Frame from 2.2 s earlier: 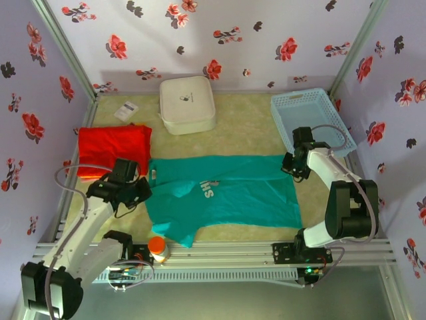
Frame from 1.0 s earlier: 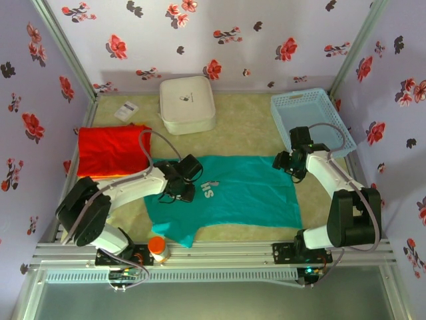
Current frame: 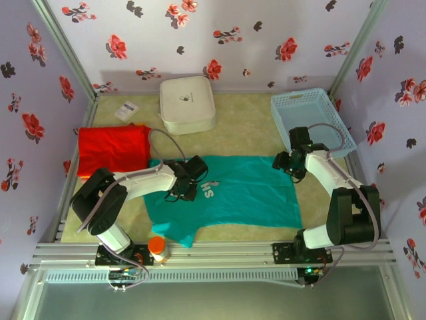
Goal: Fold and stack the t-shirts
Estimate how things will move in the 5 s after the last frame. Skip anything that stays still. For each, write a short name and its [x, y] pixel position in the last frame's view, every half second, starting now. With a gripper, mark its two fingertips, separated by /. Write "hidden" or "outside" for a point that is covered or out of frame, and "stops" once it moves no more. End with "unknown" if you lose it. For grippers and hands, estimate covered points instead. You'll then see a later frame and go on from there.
teal t-shirt: [220, 194] [220, 194] [220, 194] [220, 194] [221, 187] [222, 181] [223, 174] stops
robot's left gripper: [184, 194]/[186, 194] [184, 191]/[184, 191] [191, 195]/[191, 195] [178, 191]/[188, 192] [167, 174]/[176, 173] [173, 168]/[181, 167] [176, 153]/[184, 153] [160, 171]/[174, 169] [156, 207]/[168, 203] [160, 210]/[169, 206] [165, 207]/[166, 207]
robot's right gripper: [278, 167]/[291, 173] [277, 166]/[291, 172] [277, 166]/[291, 172] [277, 167]/[291, 173] [262, 164]/[275, 168] [263, 155]/[275, 158] [264, 143]/[276, 147] [258, 146]/[277, 151] [270, 176]/[288, 183] [285, 191]/[298, 198] [290, 198]/[298, 204]

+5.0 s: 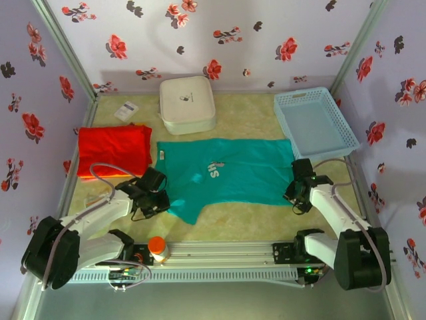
teal t-shirt: [223, 174] [223, 174] [224, 170] [224, 165] [225, 162] stops
robot's left gripper: [165, 207]/[166, 207] [165, 208]/[165, 208] [169, 192]/[169, 192] [164, 169]/[164, 169] [168, 154]/[168, 154] [163, 158]/[172, 155] [164, 168]/[173, 164] [168, 167]/[174, 164] [171, 158]/[171, 158] [170, 158]/[170, 158] [167, 154]/[167, 154]
robot's right gripper: [290, 198]/[298, 204] [289, 196]/[293, 199] [291, 187]/[291, 187] [290, 170]/[291, 171] [282, 164]/[296, 173] [282, 172]/[298, 180] [283, 175]/[298, 184] [283, 175]/[298, 184] [284, 176]/[297, 183] [283, 176]/[292, 182] [288, 166]/[295, 170]

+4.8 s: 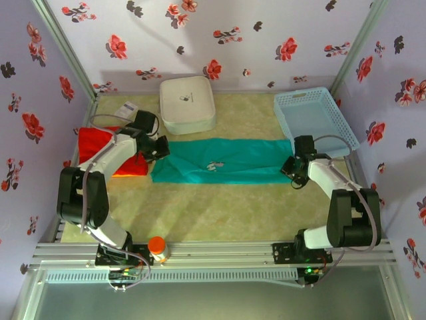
teal t-shirt: [225, 162] [225, 161] [225, 161] [225, 161] [225, 161] [225, 161] [225, 161] [225, 161] [225, 163] [230, 178] [235, 188]
robot's left gripper: [167, 154]/[167, 154] [167, 147]/[167, 147] [172, 140]/[173, 139] [169, 147]/[179, 142] [184, 159]/[194, 153] [193, 146]/[200, 140] [195, 141]/[204, 137] [173, 158]/[185, 155] [177, 165]/[189, 164] [196, 159]/[207, 159] [224, 155]/[234, 156]
robot's right gripper: [286, 172]/[293, 177] [289, 164]/[296, 168] [284, 157]/[298, 166] [283, 155]/[297, 164] [282, 156]/[296, 165] [282, 156]/[296, 165] [281, 157]/[294, 165] [265, 149]/[274, 152] [266, 157]/[271, 159] [254, 193]/[260, 194] [242, 211]/[249, 213]

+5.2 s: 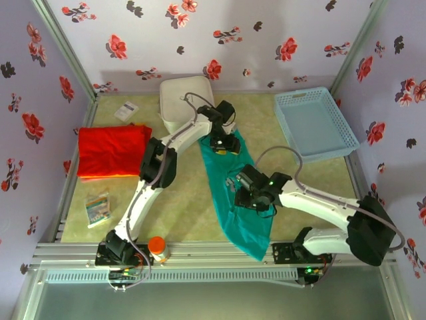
teal t-shirt: [237, 190] [242, 188] [246, 185] [251, 181] [256, 170] [258, 165] [258, 165] [254, 166] [247, 170] stops
robot's left gripper: [225, 153]/[235, 153] [204, 136]/[215, 136] [176, 171]/[188, 170] [178, 179]/[189, 178] [201, 197]/[213, 197] [229, 208]/[240, 207] [238, 210]/[243, 210] [227, 208]/[227, 208] [208, 218]/[216, 217] [212, 224]/[221, 224] [215, 224]/[220, 224]
robot's right gripper: [240, 201]/[252, 204] [235, 157]/[248, 158] [222, 154]/[234, 155] [243, 128]/[254, 131] [242, 115]/[260, 123] [252, 123]/[272, 132] [269, 148]/[287, 157] [274, 176]/[289, 183] [265, 202]/[277, 208] [265, 217]/[274, 222] [262, 222]/[270, 227]

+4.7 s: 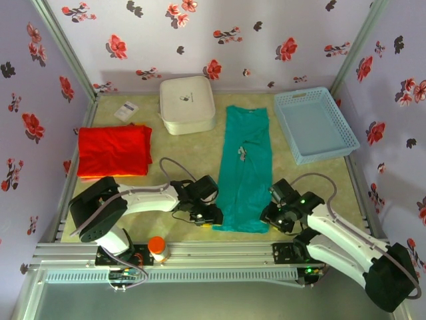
teal t-shirt: [245, 171] [245, 169] [246, 167] [246, 157] [246, 149] stops
robot's left gripper: [213, 224]/[221, 224] [217, 224]/[219, 224] [219, 220]/[219, 220] [225, 181]/[225, 181] [226, 159]/[226, 159] [227, 150]/[228, 149] [216, 147]/[225, 145] [214, 161]/[223, 160] [213, 176]/[222, 175] [211, 179]/[220, 178] [217, 178]/[223, 177]
robot's right gripper: [264, 220]/[272, 225] [261, 222]/[269, 227] [264, 219]/[264, 219] [266, 190]/[266, 190] [267, 164]/[267, 164] [265, 154]/[265, 154] [261, 142]/[273, 153] [256, 146]/[267, 157] [244, 142]/[255, 153] [253, 131]/[263, 143] [266, 170]/[277, 178]

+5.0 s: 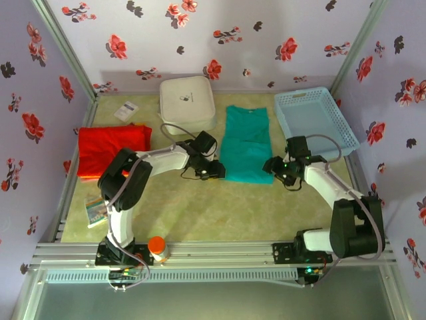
teal t-shirt: [246, 146] [246, 146] [241, 155] [237, 164] [236, 166] [236, 166] [237, 166] [236, 165] [234, 169] [232, 170] [232, 164]
robot's left gripper: [217, 178]/[223, 177] [222, 175]/[222, 175] [217, 185]/[217, 185] [206, 201]/[212, 201] [206, 198]/[215, 197] [209, 201]/[215, 200] [210, 202]/[218, 200] [213, 202]/[215, 201] [212, 201]/[212, 201] [210, 206]/[210, 206] [207, 191]/[207, 191]
robot's right gripper: [266, 170]/[277, 177] [268, 183]/[274, 187] [265, 183]/[277, 191] [260, 197]/[273, 204] [255, 199]/[266, 205] [256, 201]/[263, 205] [257, 200]/[259, 201] [257, 198]/[258, 199] [257, 199]/[258, 200] [260, 201]/[260, 201] [258, 186]/[258, 186]

